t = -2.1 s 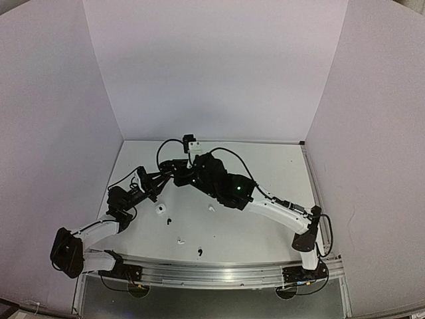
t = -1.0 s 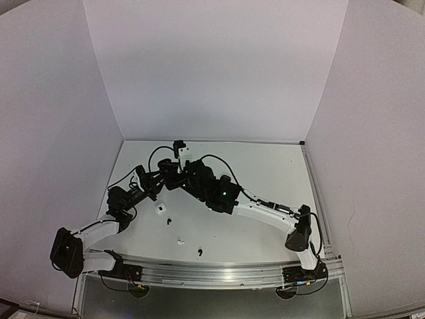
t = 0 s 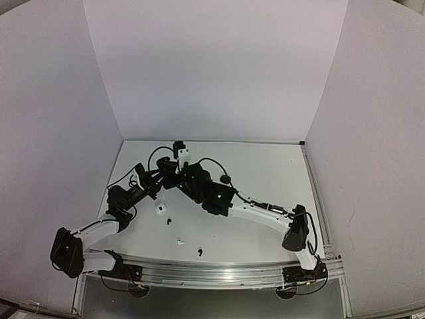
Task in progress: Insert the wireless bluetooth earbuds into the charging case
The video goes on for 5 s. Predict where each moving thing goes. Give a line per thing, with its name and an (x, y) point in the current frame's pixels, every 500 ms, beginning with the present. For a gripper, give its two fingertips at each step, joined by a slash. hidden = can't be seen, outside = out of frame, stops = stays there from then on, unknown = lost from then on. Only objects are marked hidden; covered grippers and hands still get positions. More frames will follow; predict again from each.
black charging case: (164, 164) (165, 165) (165, 165) (165, 165) (169, 171) (173, 177) (177, 187) (177, 185) (176, 176) stops
left gripper: (162, 168)/(167, 173) (163, 169)/(167, 173) (163, 169)/(167, 173) (163, 169)/(167, 174) (167, 174)/(171, 180) (171, 179)/(175, 186) (174, 187)/(178, 194) (175, 186)/(178, 192) (175, 179)/(177, 185) (175, 177)/(177, 182) (174, 176)/(177, 183)
right gripper: (163, 165)/(164, 163) (164, 166)/(165, 164) (165, 167)/(165, 164) (164, 169)/(165, 166) (168, 171)/(167, 162) (172, 174)/(170, 158) (177, 184)/(172, 170) (180, 184)/(178, 178) (177, 179)/(180, 175) (173, 178)/(177, 173) (172, 178)/(175, 173)

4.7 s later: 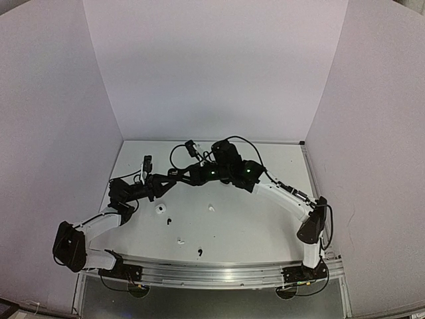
black charging case: (175, 173) (175, 174) (201, 172) (244, 174) (262, 179) (260, 182) stops
left gripper: (175, 177)/(177, 182) (173, 175)/(177, 184) (173, 175)/(177, 187) (173, 180)/(178, 191) (173, 181)/(181, 192) (175, 180)/(183, 190) stops
right gripper: (171, 177)/(175, 173) (172, 178)/(175, 173) (199, 175)/(202, 170) (243, 177)/(245, 172) (261, 181)/(263, 177) (259, 183)/(261, 179) (260, 184)/(259, 179) (257, 185)/(254, 178) (236, 184)/(235, 176) (224, 185)/(226, 176) (223, 184)/(225, 176)

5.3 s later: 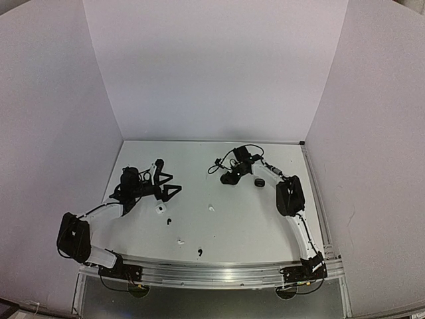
black charging case: (225, 179) hidden (173, 177) (172, 177) (170, 178) (168, 178) (167, 178) (166, 178) stops
left gripper: (173, 176)/(181, 187) (170, 174)/(176, 185) (170, 173)/(171, 181) (170, 173)/(169, 180) (169, 173)/(169, 180) (169, 173)/(168, 180) (168, 173)/(168, 180) (168, 172)/(167, 180) (167, 171)/(166, 179) stops
right gripper: (222, 182)/(225, 176) (202, 172)/(204, 165) (178, 179)/(178, 167) (170, 182)/(172, 168) (167, 183)/(170, 168) (164, 184)/(168, 168) (162, 185)/(166, 167) (161, 185)/(165, 167) (159, 185)/(163, 167) stops

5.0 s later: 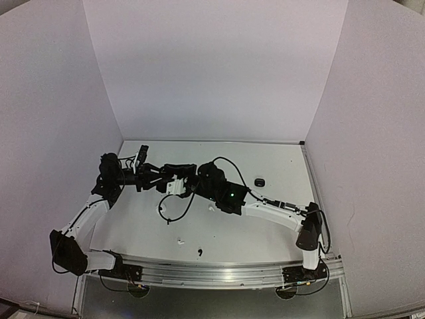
black charging case: (163, 177) (164, 176) (169, 180) (170, 186) (170, 189) (170, 191) (170, 193) stops
left gripper: (165, 172)/(164, 179) (166, 171)/(164, 179) (168, 180)/(167, 186) (169, 185)/(168, 192) (169, 188)/(168, 195) (169, 191)/(168, 199) (169, 192)/(169, 202) (169, 193)/(169, 201) stops
right gripper: (157, 187)/(161, 167) (158, 186)/(161, 166) (175, 189)/(176, 165) (173, 190)/(181, 172) (168, 193)/(176, 182) (165, 196)/(171, 189) (164, 198)/(170, 191) (165, 199)/(171, 191) (166, 199)/(172, 190) (168, 200)/(174, 189) (170, 196)/(177, 184)

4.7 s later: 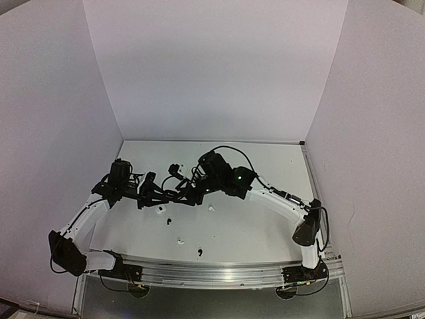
black charging case: (170, 195) (171, 195) (172, 193) (172, 191) (171, 191) (171, 191) (171, 192) (171, 193) (169, 192) (162, 190) (158, 190)
left gripper: (169, 195)/(169, 202) (170, 196)/(169, 202) (170, 196)/(170, 202) (171, 194)/(171, 200) (170, 194)/(170, 200) (169, 194)/(169, 200) (170, 195)/(170, 201) (170, 196)/(170, 202) (167, 194)/(168, 200) (161, 194)/(164, 199) (157, 194)/(161, 199)
right gripper: (169, 200)/(175, 189) (171, 194)/(177, 182) (173, 188)/(179, 175) (173, 186)/(178, 173) (173, 188)/(177, 176) (172, 189)/(176, 179) (171, 189)/(173, 182) (170, 188)/(171, 185) (185, 189)/(186, 186) (196, 222)/(194, 217) (197, 242)/(194, 236)

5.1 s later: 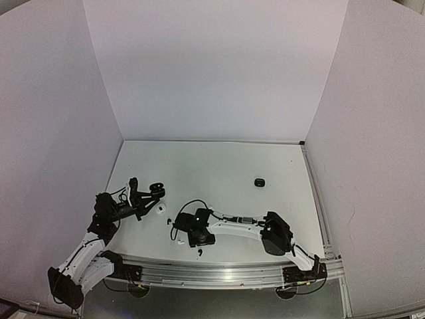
black charging case: (157, 190) (160, 191) (161, 191) (162, 190) (162, 190) (162, 190) (162, 188) (161, 188) (160, 184) stops
left gripper: (157, 194)/(160, 199) (159, 195)/(162, 201) (161, 194)/(163, 199) (161, 194)/(164, 199) (161, 194)/(164, 199) (161, 193)/(164, 199) (161, 192)/(164, 198) (161, 191)/(163, 197) (159, 187)/(163, 193) stops
right gripper: (197, 245)/(193, 239) (197, 248)/(194, 243) (199, 251)/(194, 247) (200, 252)/(195, 249) (202, 252)/(196, 250) (202, 253)/(197, 251) (201, 253)/(198, 252) (200, 249)/(197, 248) (193, 197)/(192, 194) (168, 179)/(168, 177) (163, 181)/(164, 178)

